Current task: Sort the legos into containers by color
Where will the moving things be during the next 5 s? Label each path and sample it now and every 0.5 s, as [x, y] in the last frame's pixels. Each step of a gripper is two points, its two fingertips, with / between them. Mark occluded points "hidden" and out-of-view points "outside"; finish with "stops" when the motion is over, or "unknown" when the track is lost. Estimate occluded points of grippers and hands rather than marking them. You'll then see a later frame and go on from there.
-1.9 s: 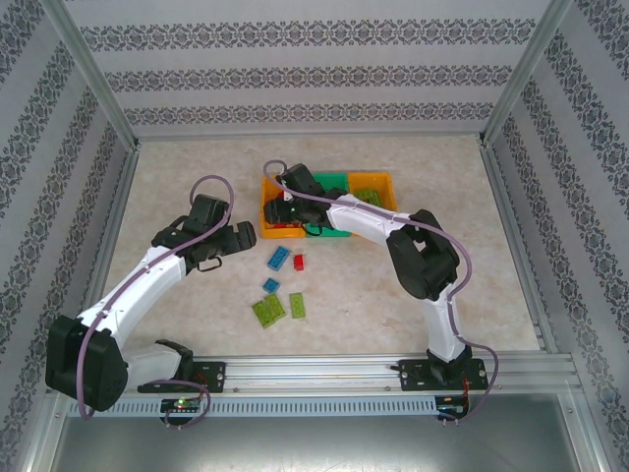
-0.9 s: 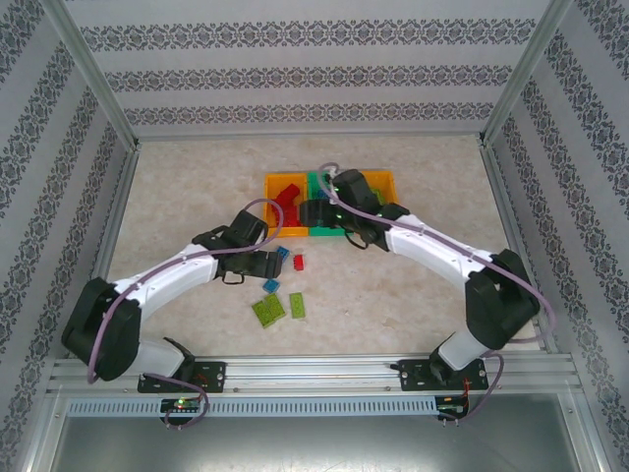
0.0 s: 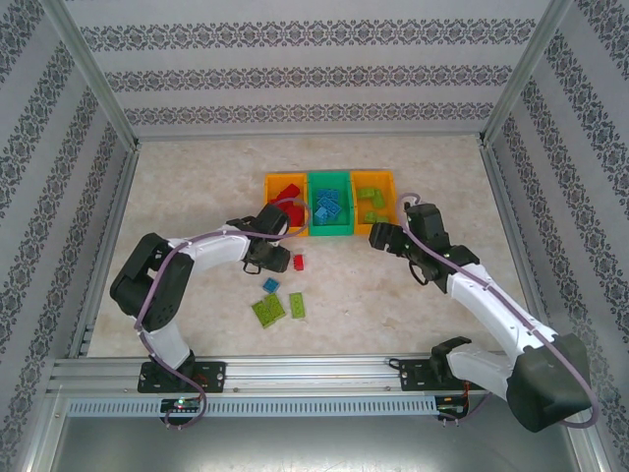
small red lego brick: [298, 262] [298, 262] [298, 262] [298, 262] [298, 262] hidden hidden hidden hidden hidden [281, 208]
robot's left gripper: [266, 259]/[281, 263] [270, 254]/[280, 257] [307, 197]/[316, 198] [325, 188]/[336, 189] [306, 191]/[338, 192] [229, 220]/[263, 213] [220, 239]/[254, 233] [217, 240]/[251, 234] [221, 259]/[254, 256] [240, 271]/[269, 272] [253, 277]/[278, 280]
robot's right gripper: [377, 232]/[406, 239] [385, 236]/[414, 244] [369, 245]/[398, 249] [361, 254]/[385, 256] [338, 256]/[361, 255] [291, 256]/[315, 252] [290, 262]/[303, 259] [290, 253]/[298, 252] [282, 197]/[290, 197] [273, 202]/[292, 203] [278, 196]/[305, 196]

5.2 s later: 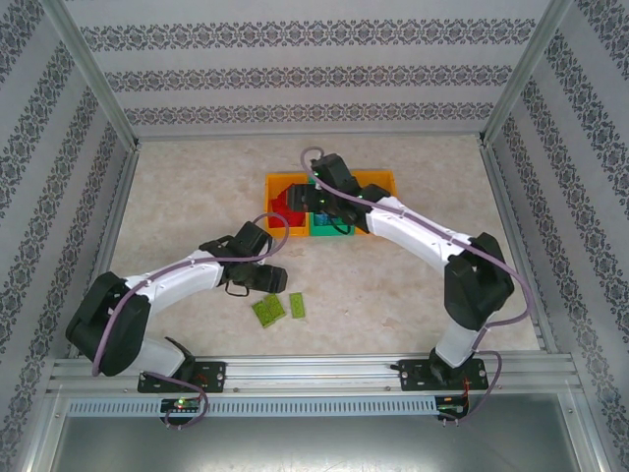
green lego brick: [297, 305] [297, 305] [297, 305] [297, 305] [297, 305] [297, 305] [297, 305] [298, 305] [310, 306] hidden hidden
robot's left gripper: [257, 279]/[281, 284] [263, 282]/[282, 287] [269, 279]/[279, 282] [298, 224]/[308, 226] [317, 187]/[327, 188] [299, 190]/[330, 191] [254, 215]/[288, 215] [236, 231]/[270, 229] [233, 234]/[268, 232] [232, 239]/[266, 236] [229, 244]/[263, 241]
robot's right gripper: [294, 197]/[321, 198] [353, 211]/[382, 217] [379, 221]/[408, 230] [372, 251]/[401, 257] [354, 269]/[384, 271] [327, 285]/[353, 280] [288, 297]/[316, 291] [289, 301]/[314, 295] [307, 298]/[329, 294] [318, 293]/[345, 290] [315, 306]/[347, 290]

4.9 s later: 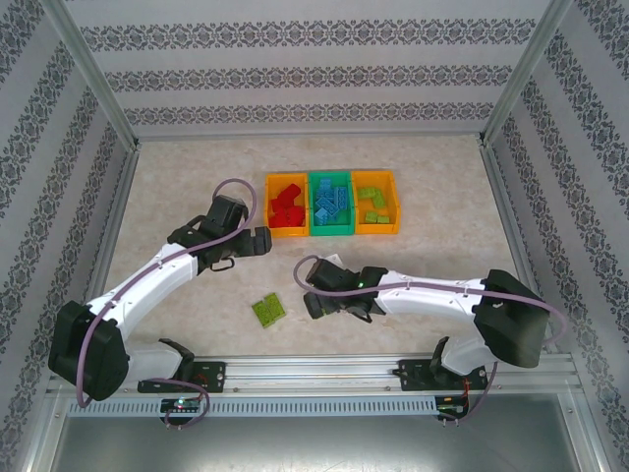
green lego brick: [275, 306] [275, 306] [275, 306] [275, 306] [275, 306] [275, 306] [275, 306] [275, 306] [282, 304] [295, 299] hidden
robot's left gripper: [229, 242]/[263, 240] [228, 243]/[263, 241] [228, 244]/[262, 242] [228, 245]/[262, 242] [227, 259]/[261, 257] [228, 271]/[262, 267] [225, 270]/[259, 265] [212, 281]/[247, 274] [210, 284]/[244, 277] stops
robot's right gripper: [315, 301]/[347, 288] [310, 316]/[339, 299] [313, 311]/[335, 300] [353, 273]/[376, 270] [365, 208]/[388, 209] [366, 198]/[394, 199] [329, 217]/[360, 210] [282, 290]/[305, 278] [275, 302]/[291, 293] [300, 293]/[316, 285] [291, 300]/[312, 288]

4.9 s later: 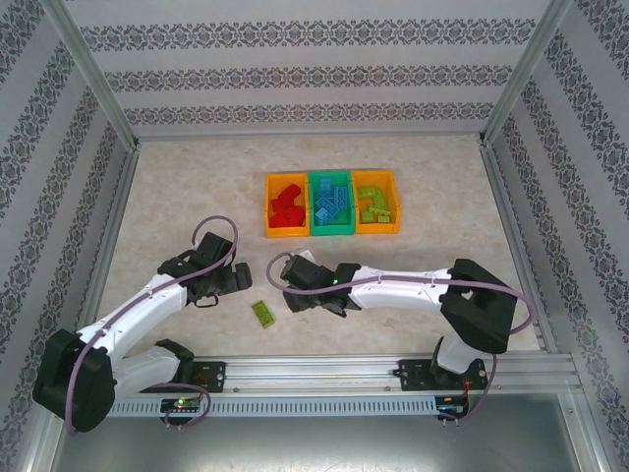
green lego brick: [262, 314] [262, 314] [262, 314] [262, 314] [262, 314] [262, 314] [259, 315] [255, 317] [277, 296] [327, 252] hidden
robot's left gripper: [208, 287]/[242, 279] [208, 288]/[242, 279] [209, 288]/[243, 280] [218, 294]/[252, 284] [231, 310]/[265, 300] [246, 316]/[279, 308] [245, 317]/[274, 309] [246, 317]/[264, 312] [249, 315]/[260, 312] [339, 232]/[350, 232] [366, 196]/[376, 196]
robot's right gripper: [294, 295]/[314, 285] [296, 302]/[312, 292] [319, 282]/[329, 277] [373, 213]/[384, 214] [372, 199]/[389, 201] [370, 194]/[398, 197] [374, 199]/[405, 202] [379, 198]/[411, 201] [388, 203]/[422, 207] [406, 221]/[440, 229] [411, 226]/[445, 234]

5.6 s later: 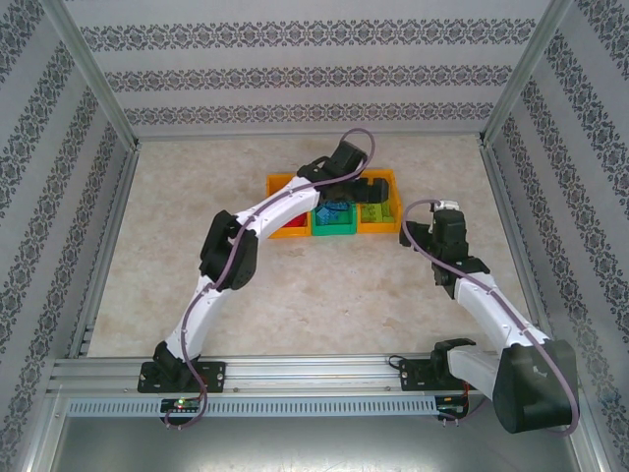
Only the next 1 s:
robot's left gripper: [351, 194]/[381, 193] [266, 194]/[301, 205] [192, 219]/[227, 224]
robot's right gripper: [410, 225]/[445, 231] [415, 219]/[449, 223] [407, 215]/[440, 216]

